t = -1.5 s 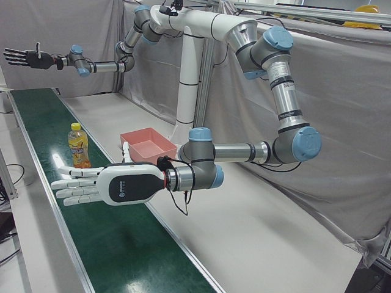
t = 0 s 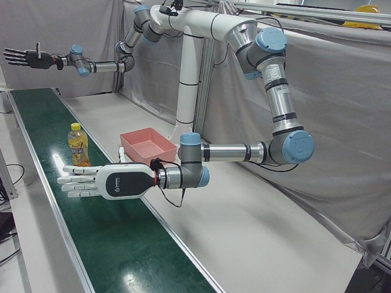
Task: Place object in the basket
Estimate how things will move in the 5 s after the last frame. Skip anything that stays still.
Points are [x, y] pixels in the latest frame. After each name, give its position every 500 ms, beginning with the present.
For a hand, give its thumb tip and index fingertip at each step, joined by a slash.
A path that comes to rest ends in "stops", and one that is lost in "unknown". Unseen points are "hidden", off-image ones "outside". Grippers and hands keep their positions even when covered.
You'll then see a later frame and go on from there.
yellow-capped drink bottle: [79, 150] [79, 150] [79, 150] [79, 150] [79, 150] [84, 143] [93, 135] [107, 126] [121, 118] [129, 123] [137, 128]
right robot hand: [121, 148]/[63, 168] [113, 142]/[57, 159] [106, 138]/[53, 153] [100, 136]/[49, 149] [96, 132]/[56, 143] [91, 128]/[64, 135] [96, 122]/[76, 127] [109, 114]/[91, 119] [123, 107]/[106, 110] [131, 112]/[114, 115] [140, 117]/[121, 120]

